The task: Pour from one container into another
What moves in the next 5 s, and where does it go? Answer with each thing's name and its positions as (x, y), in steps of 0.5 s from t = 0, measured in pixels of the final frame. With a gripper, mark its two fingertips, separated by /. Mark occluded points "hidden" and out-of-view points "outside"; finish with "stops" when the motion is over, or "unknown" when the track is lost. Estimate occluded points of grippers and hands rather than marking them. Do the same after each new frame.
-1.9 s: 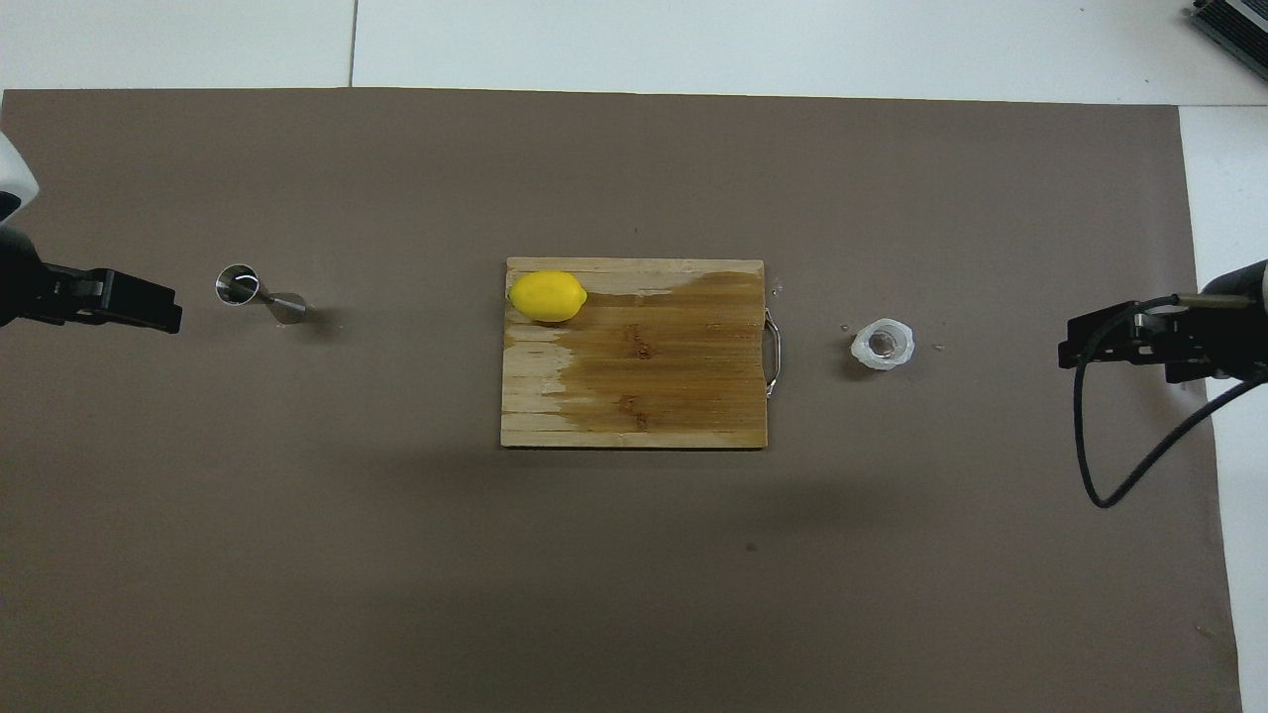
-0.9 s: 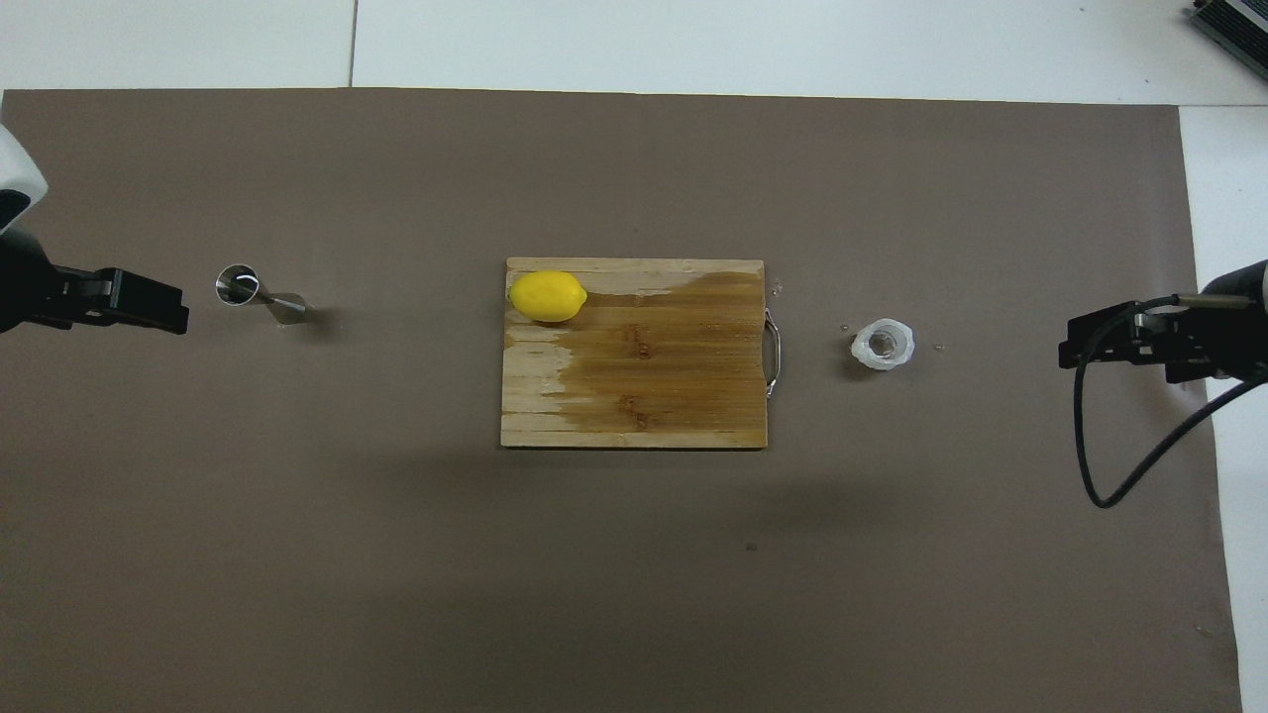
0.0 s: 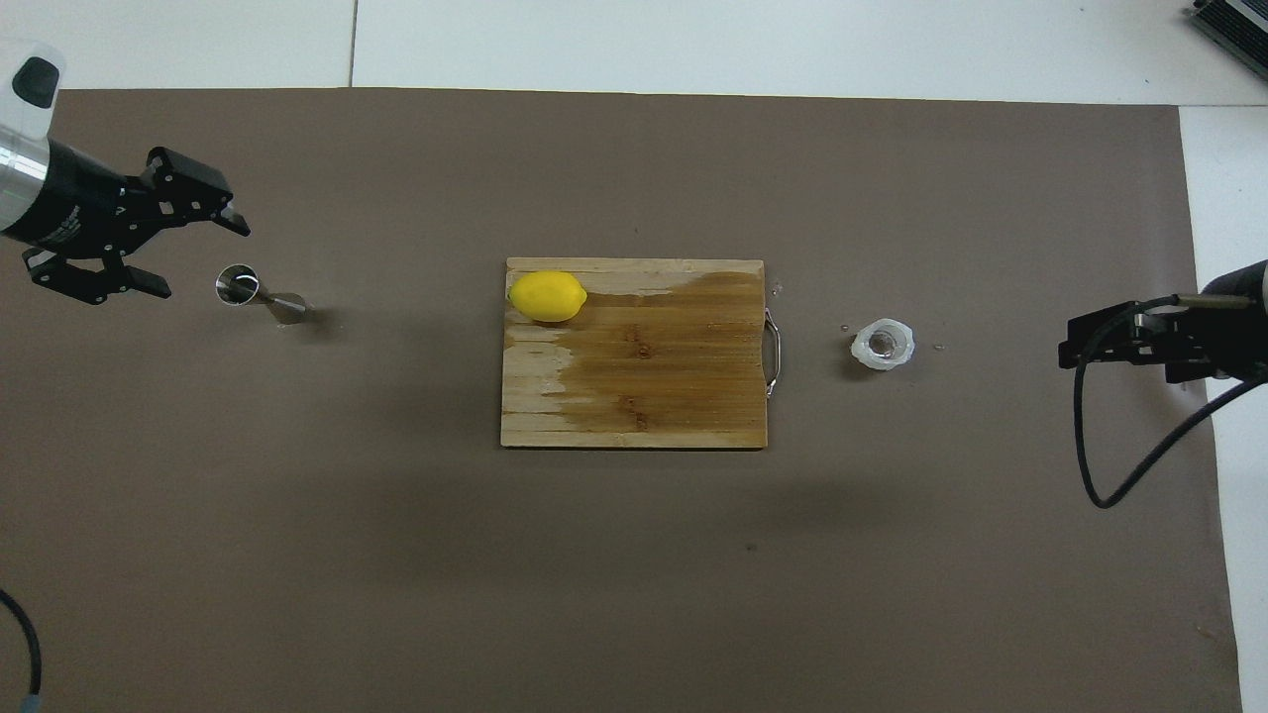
steel jigger: (260, 293) (260, 293) (260, 293) (260, 293) (260, 293) (260, 293) (260, 297) (260, 302) (297, 295) (429, 292) (513, 296)
robot's left gripper: (219, 204)/(164, 274) (218, 189)/(181, 263) (220, 202)/(192, 274) (205, 213)/(190, 286) (210, 250)/(211, 319) (254, 277)/(261, 345) (268, 290)/(277, 339) (263, 298)/(267, 314) (296, 286)/(298, 303) (440, 279)/(440, 297) (573, 288)/(575, 306)

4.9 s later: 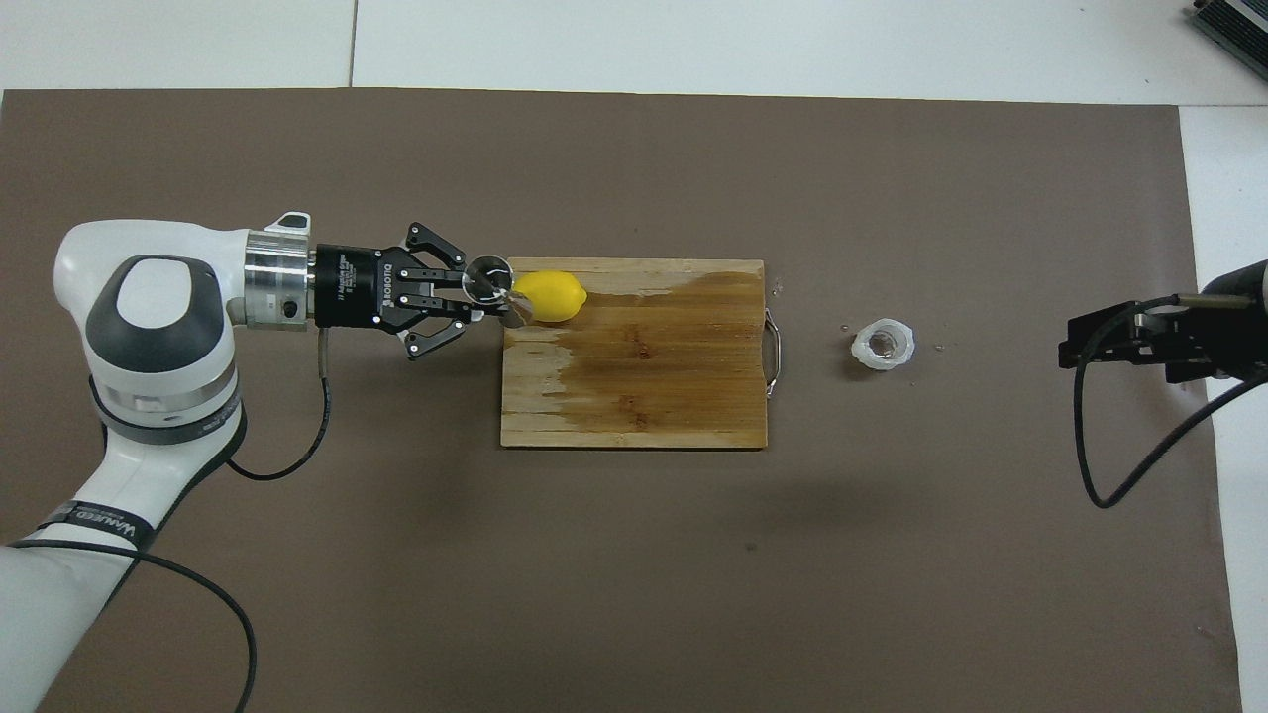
steel jigger: (499, 291) (578, 318) (637, 339) stops
robot's left gripper: (554, 287)/(556, 305) (620, 308)/(625, 324) (633, 335)/(638, 350) (623, 337)/(629, 354) (588, 310)/(608, 376) (555, 308)/(557, 382) (506, 304)/(472, 374) (417, 277)/(360, 335) (365, 280)/(286, 311) (269, 307)/(173, 313) (186, 329)/(82, 330)
robot's right gripper: (1167, 369)/(1066, 356) (1167, 369)/(1066, 356) (1167, 369)/(1066, 356) (1167, 369)/(1066, 356) (1167, 369)/(1066, 356) (1167, 369)/(1066, 356) (1167, 369)/(1066, 356) (1167, 369)/(1066, 356) (1167, 369)/(1066, 356) (1167, 372)/(1066, 359) (1144, 364)/(1061, 398)

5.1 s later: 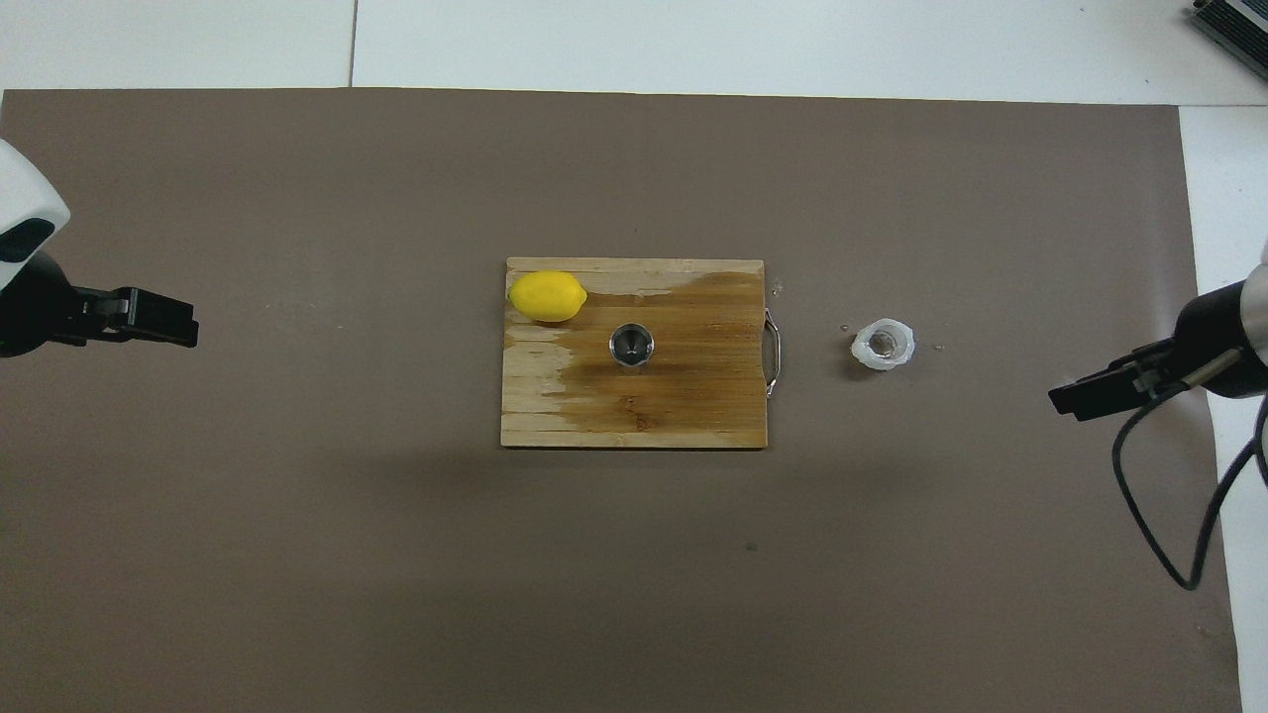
small clear cup: (882, 345) (882, 345) (882, 345) (882, 345) (880, 343) (840, 317) (776, 297) (690, 302) (675, 320) (665, 337) (660, 343)
robot's left gripper: (185, 331)/(80, 332) (158, 339)/(46, 335) stops
robot's right gripper: (1134, 358)/(1057, 399) (1032, 306)/(1011, 378) (942, 284)/(936, 355) (884, 316)/(888, 383) (856, 313)/(859, 369) (823, 304)/(822, 327) (729, 295)/(725, 313) (665, 303)/(661, 322) (656, 319)/(655, 338) (673, 320)/(674, 339) (669, 323)/(670, 343)

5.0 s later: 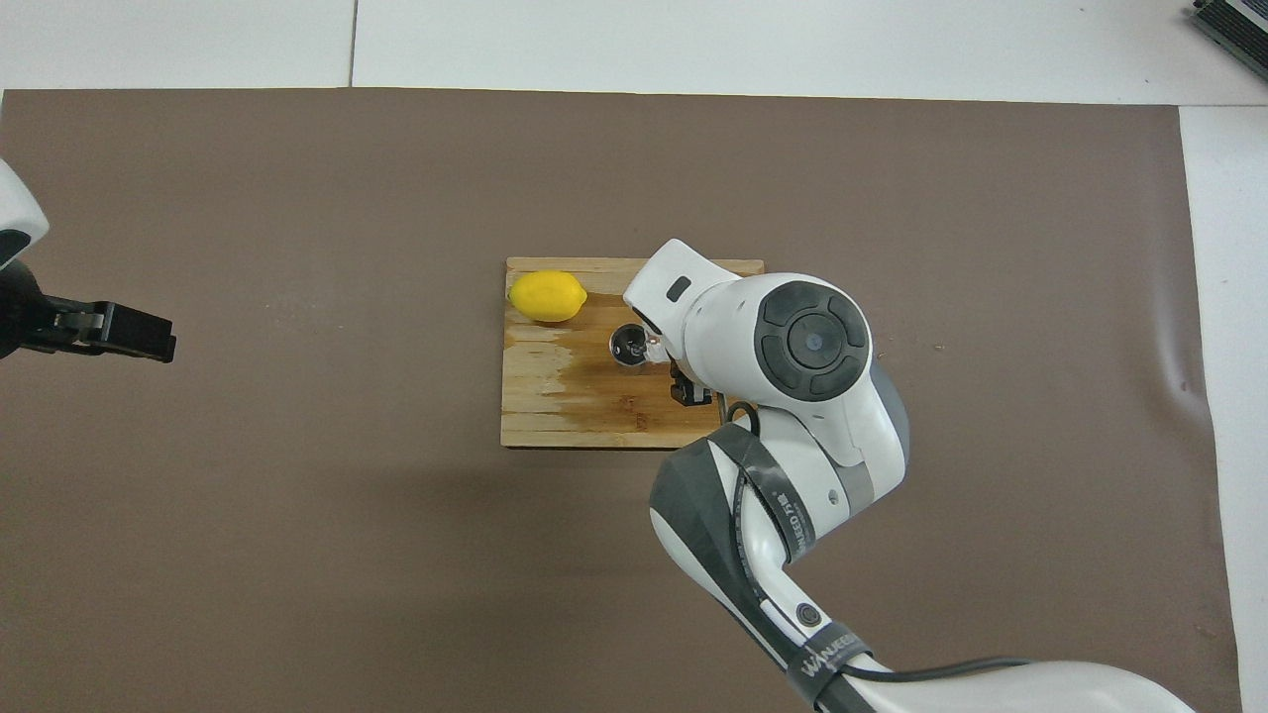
small clear cup: (660, 343) (658, 346) (658, 345) (654, 324) (685, 285) (866, 286) (903, 310) (896, 343) stops
robot's right gripper: (668, 323)/(670, 343) (670, 322)/(672, 342) (671, 316)/(671, 336) (647, 300)/(646, 321) (724, 263)/(722, 284) (847, 289)/(846, 309) (857, 328)/(856, 345) (859, 332)/(858, 349) (858, 332)/(857, 356) (888, 314)/(891, 382) (984, 310)/(990, 384)

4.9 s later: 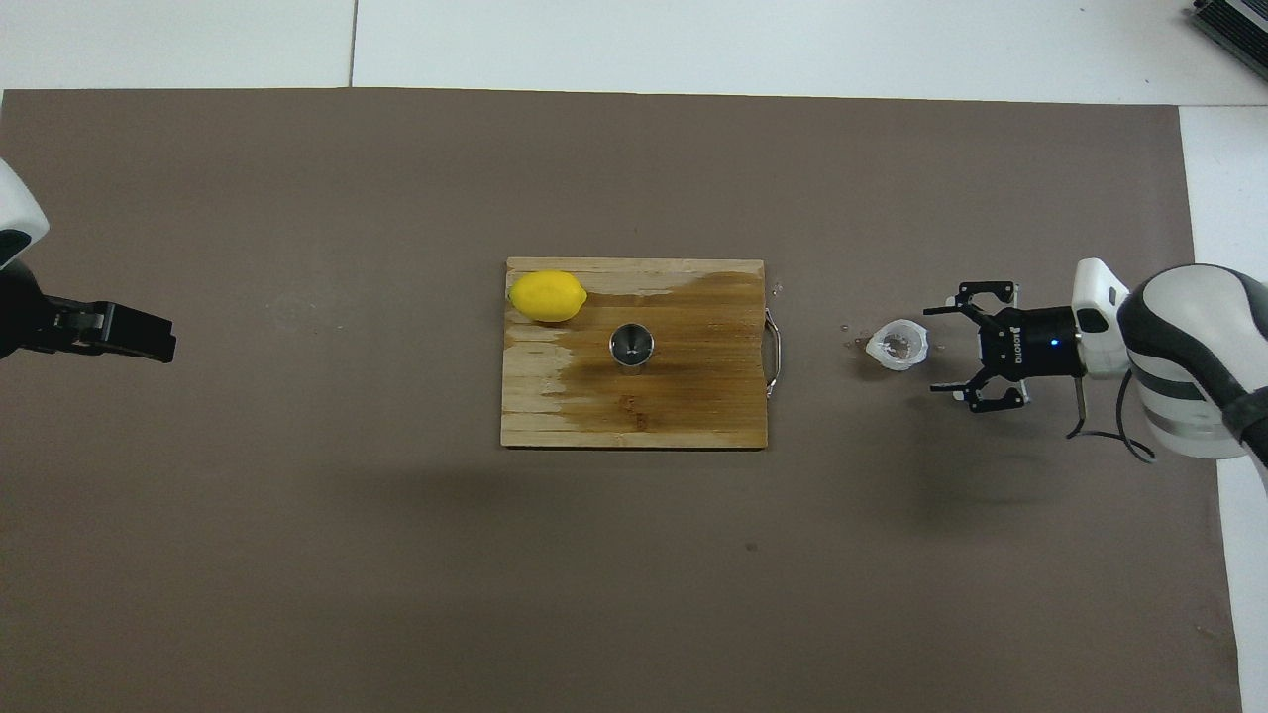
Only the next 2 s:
robot's right gripper: (969, 311)/(975, 383) (1019, 317)/(1009, 388) (1033, 337)/(987, 388) (1045, 373)/(957, 378) unknown

